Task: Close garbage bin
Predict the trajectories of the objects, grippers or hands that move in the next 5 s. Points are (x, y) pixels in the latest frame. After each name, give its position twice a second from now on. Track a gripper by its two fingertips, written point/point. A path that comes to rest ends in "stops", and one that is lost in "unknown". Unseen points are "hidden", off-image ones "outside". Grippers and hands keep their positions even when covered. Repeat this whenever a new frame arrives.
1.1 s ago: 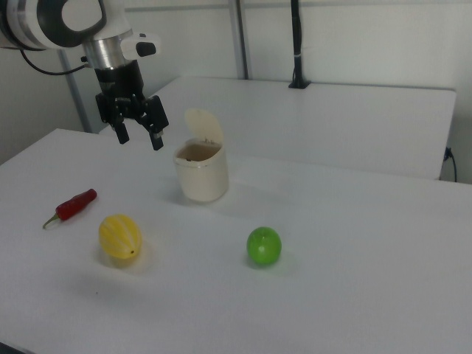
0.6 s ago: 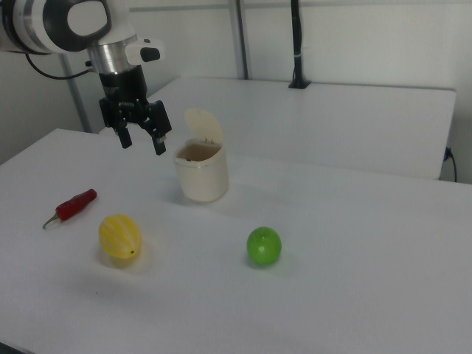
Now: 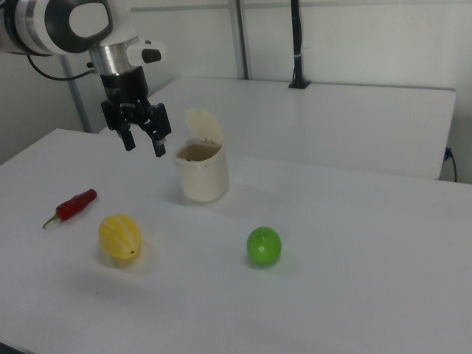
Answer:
cream garbage bin lid: (204, 126) (204, 126) (204, 126) (204, 126) (204, 126) (204, 126) (204, 126) (203, 127) (201, 134) (200, 142) (198, 148)
gripper: (162, 153)/(134, 149) (153, 155)/(151, 155) (164, 152)/(164, 152) (189, 123)/(189, 123) (212, 104)/(211, 104) (208, 92)/(208, 92) (205, 98)/(205, 98) (201, 109)/(201, 109) (198, 127)/(198, 127) (195, 143)/(194, 143) (193, 150)/(193, 150)

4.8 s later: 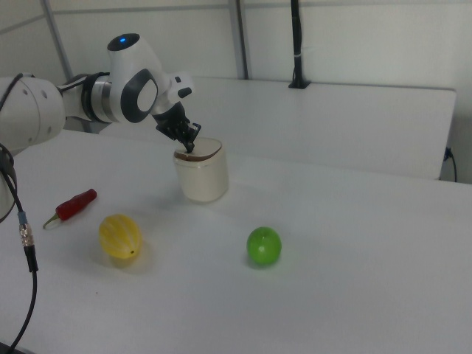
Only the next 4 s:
gripper: (193, 149)/(193, 149) (193, 152)/(193, 152) (193, 156)/(193, 156) (193, 156)/(193, 156) (193, 156)/(193, 156) (193, 155)/(192, 155) (185, 138)/(185, 138) (160, 137)/(160, 137) (139, 146)/(136, 146)

